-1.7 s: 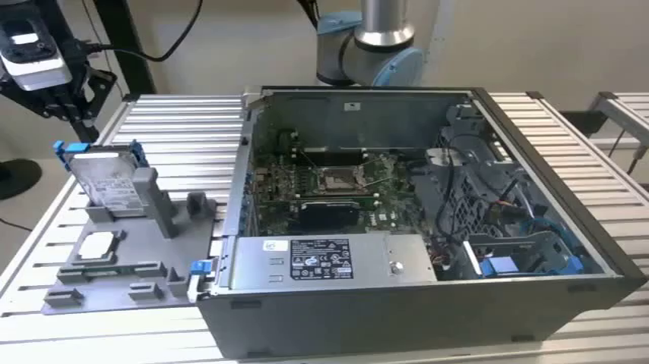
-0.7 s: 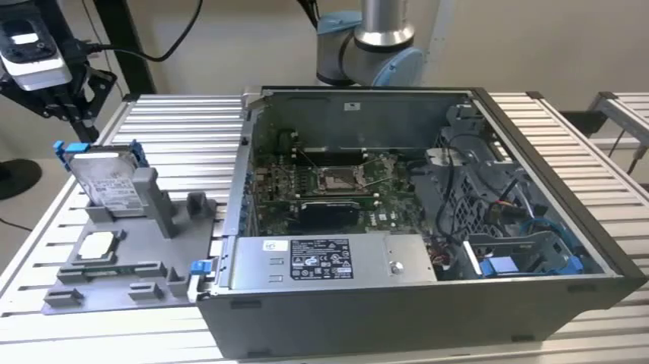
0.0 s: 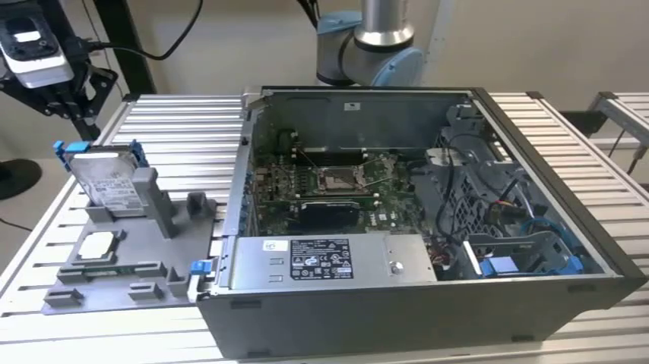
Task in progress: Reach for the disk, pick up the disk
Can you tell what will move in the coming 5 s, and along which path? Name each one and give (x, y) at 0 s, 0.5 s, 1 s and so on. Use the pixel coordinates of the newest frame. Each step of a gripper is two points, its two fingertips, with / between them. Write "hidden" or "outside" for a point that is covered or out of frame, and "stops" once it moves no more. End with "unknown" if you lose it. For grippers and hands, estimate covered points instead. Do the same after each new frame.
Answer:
gripper: (94, 138)/(94, 138) (95, 132)/(95, 132) (82, 132)/(82, 132) (72, 133)/(72, 133) (69, 133)/(69, 133) stops

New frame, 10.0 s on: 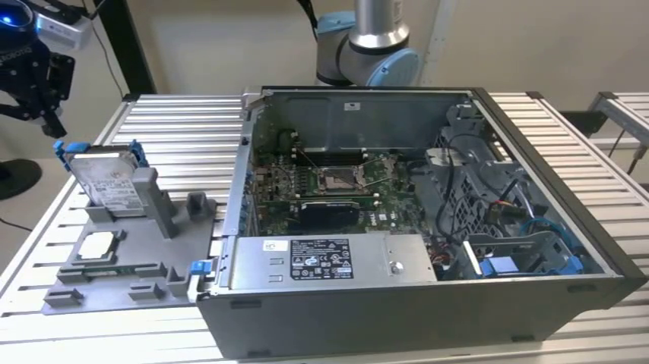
gripper: (58, 136)/(58, 136) (58, 136)/(58, 136) (58, 136)/(58, 136) (59, 136)/(59, 136) (61, 136)/(61, 136) (64, 136)/(64, 136) (66, 137)/(66, 137) (66, 137)/(66, 137) (75, 111)/(46, 150) stops

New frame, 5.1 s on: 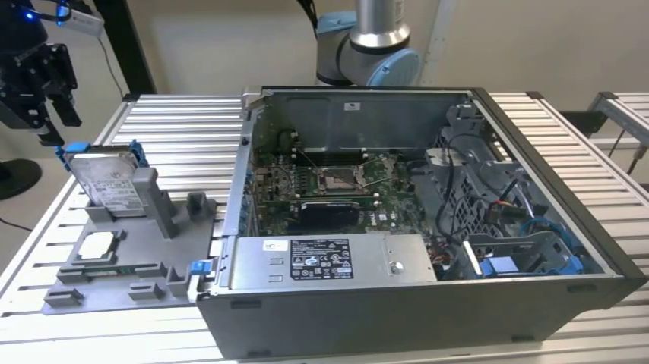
gripper: (75, 111)/(47, 150) (78, 115)/(50, 154) (82, 120)/(55, 159) (86, 124)/(59, 163) (88, 127)/(63, 167) (90, 130)/(65, 169) (92, 132)/(67, 171) (94, 134)/(69, 174) (95, 136)/(71, 176) (97, 139)/(73, 178) (98, 141)/(75, 180)

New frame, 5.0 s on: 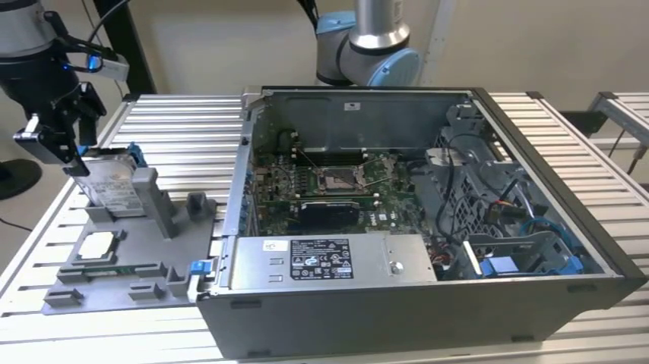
gripper: (98, 141)/(75, 180) (94, 133)/(69, 172) (92, 128)/(67, 168) (90, 123)/(64, 162) (92, 119)/(67, 157) (92, 118)/(67, 156) (89, 122)/(64, 159) (91, 127)/(67, 164) (93, 132)/(70, 170) (96, 137)/(73, 174) (98, 141)/(76, 179)

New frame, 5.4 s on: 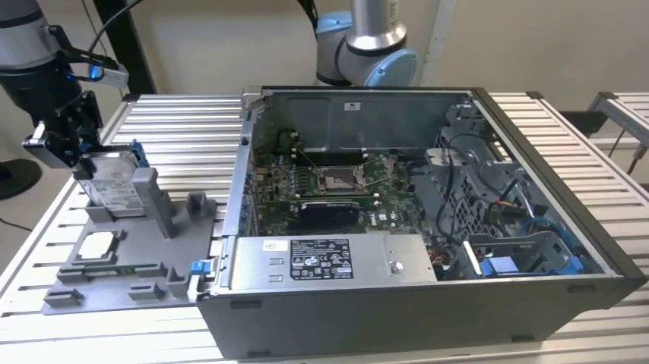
gripper: (100, 145)/(78, 183) (102, 149)/(81, 187) (104, 154)/(84, 192) (106, 157)/(86, 195) (106, 157)/(86, 195) (100, 181)/(100, 181) stops

